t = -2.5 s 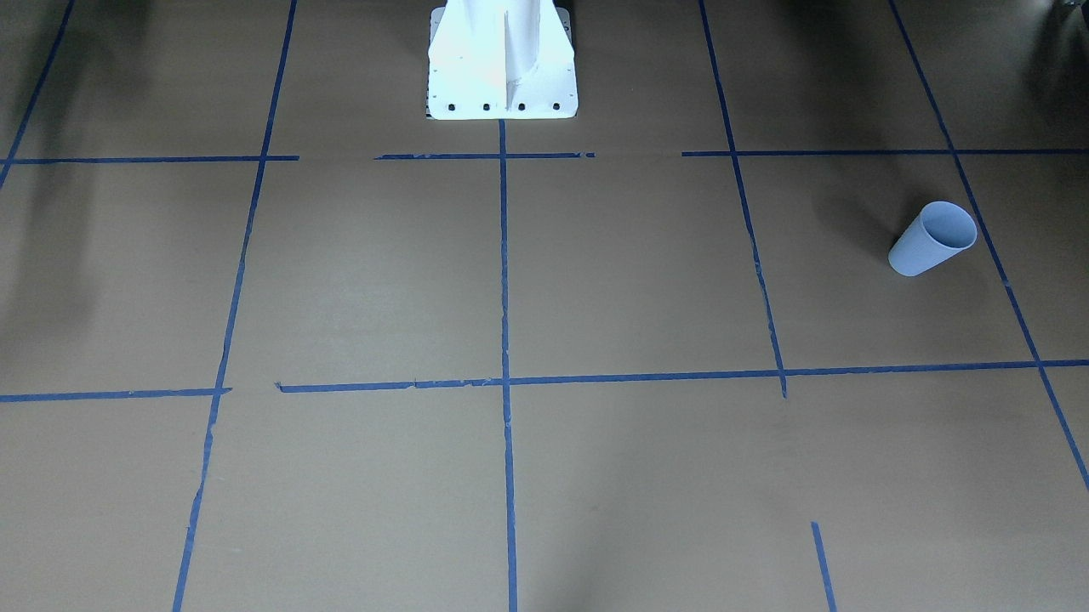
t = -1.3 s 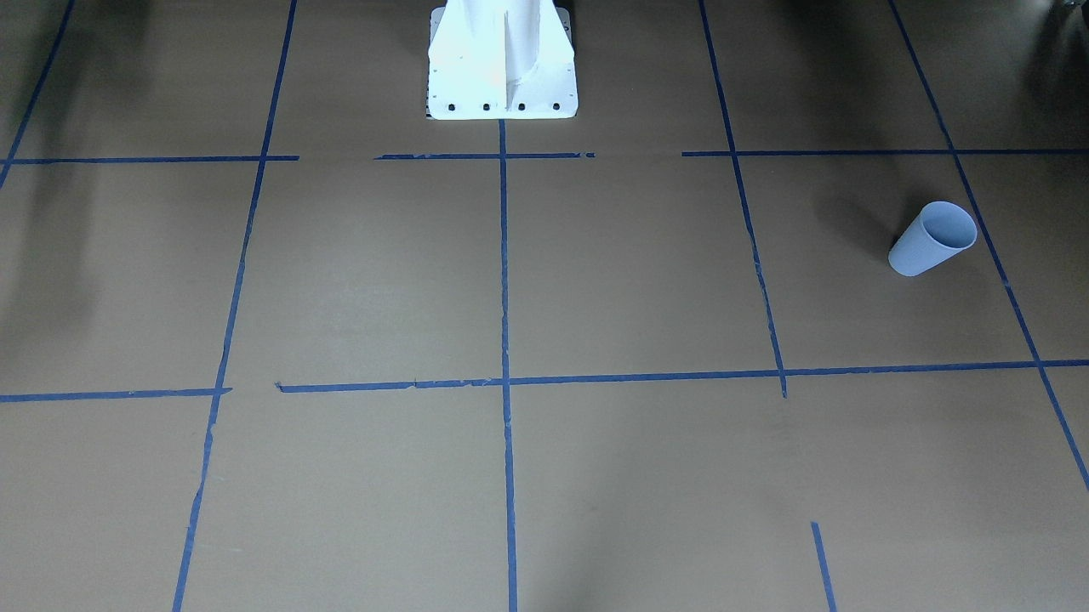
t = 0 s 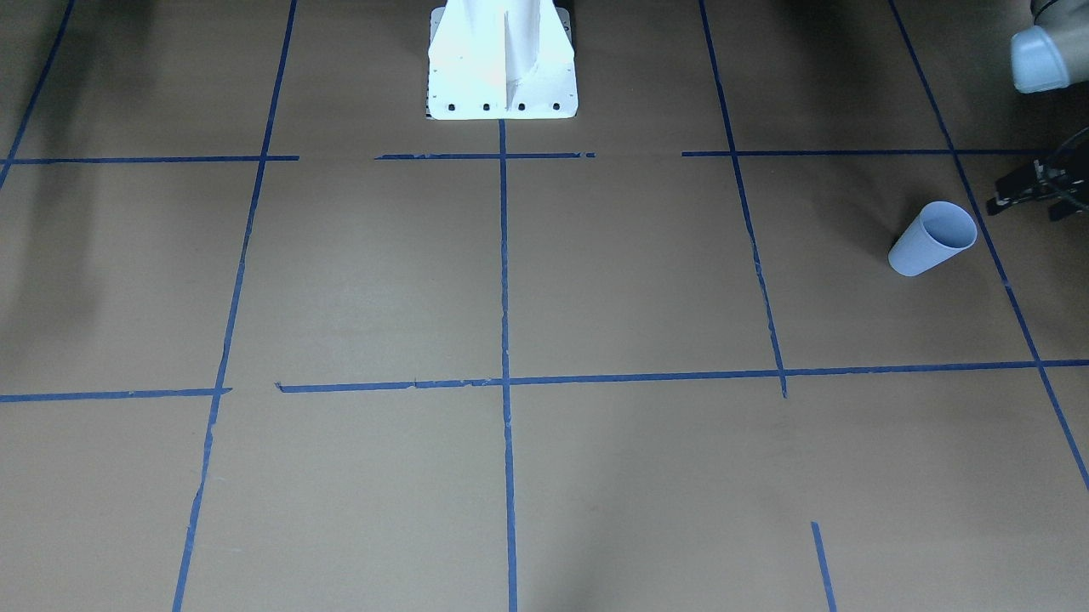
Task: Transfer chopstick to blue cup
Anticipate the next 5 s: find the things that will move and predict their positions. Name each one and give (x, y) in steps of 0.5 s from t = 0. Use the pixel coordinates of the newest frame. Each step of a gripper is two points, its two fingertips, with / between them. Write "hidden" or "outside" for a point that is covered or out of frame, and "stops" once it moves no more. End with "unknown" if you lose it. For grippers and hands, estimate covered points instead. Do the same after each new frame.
blue cup: (932, 238) (932, 238) (854, 237) (725, 236) (596, 235) (543, 242) (512, 250) (507, 249) stops
robot's left gripper: (1047, 215)/(989, 209) (1006, 229)/(955, 225) (978, 239)/(960, 237) (886, 235)/(884, 234) (640, 224)/(638, 224) (558, 232)/(555, 232) (542, 237)/(539, 237) (538, 235)/(535, 235) (531, 235)/(529, 235) (539, 230)/(516, 230) (581, 206)/(521, 205)

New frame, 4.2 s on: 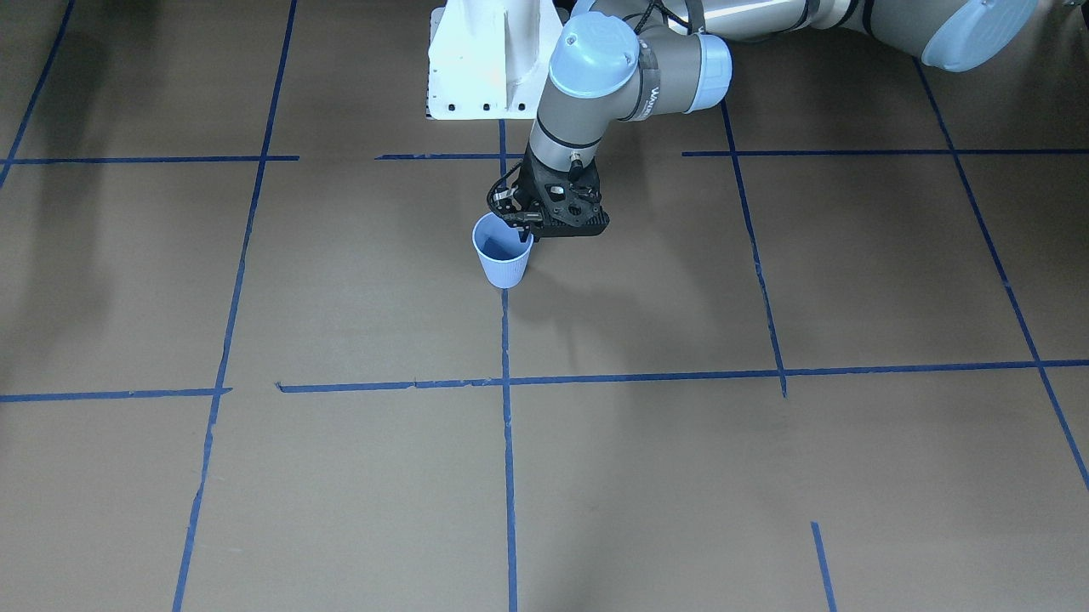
robot's left gripper: (532, 235)/(526, 235) (549, 221)/(509, 220) (608, 200)/(547, 199) (680, 193)/(620, 192) (692, 189)/(632, 187) (692, 186)/(632, 184) (691, 184)/(631, 182) (690, 182)/(630, 180) (690, 179)/(630, 176) (690, 176)/(629, 172) (710, 163)/(651, 159)

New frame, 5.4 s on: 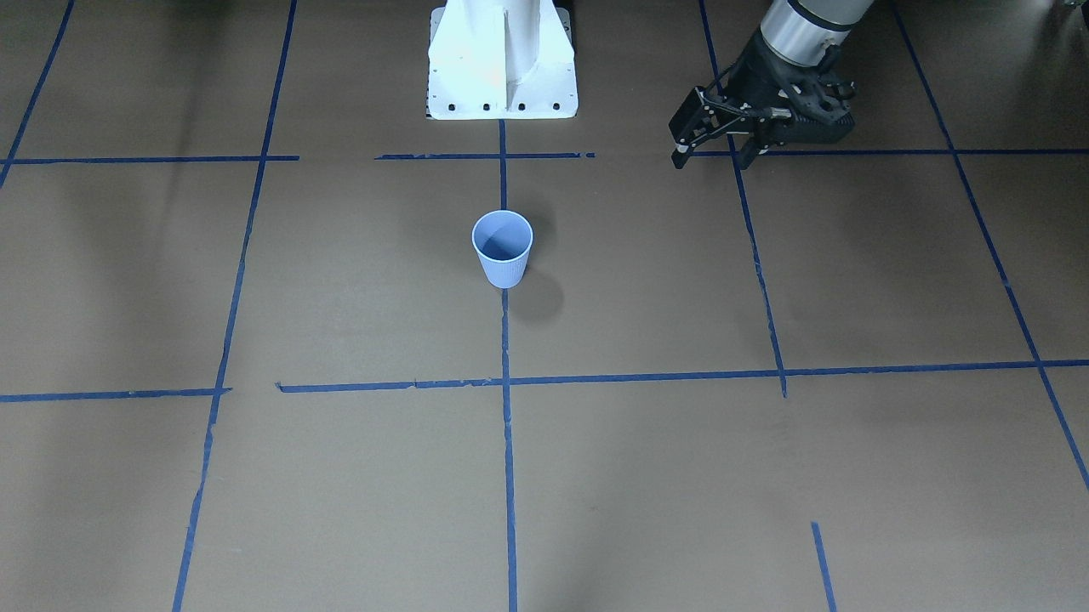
pink chopstick: hidden hidden (341, 175) (392, 181) (443, 188) (494, 194) (493, 199) (491, 204) stops
robot's left gripper: (741, 167)/(683, 166) (783, 177)/(724, 176) (797, 180)/(737, 179) (797, 180)/(737, 179) (797, 181)/(736, 180) (797, 181)/(736, 181) (797, 181)/(737, 181) (828, 182)/(767, 181) (939, 185)/(873, 178) outside/(1026, 188) outside/(1087, 188)
robot's right gripper: outside (214, 97)/(208, 96) (383, 98)/(378, 97) (445, 87)/(439, 86) (486, 106)/(481, 105) (493, 129)/(487, 127) (504, 143)/(478, 136) (437, 166)/(383, 148) (209, 223)/(157, 212) outside outside

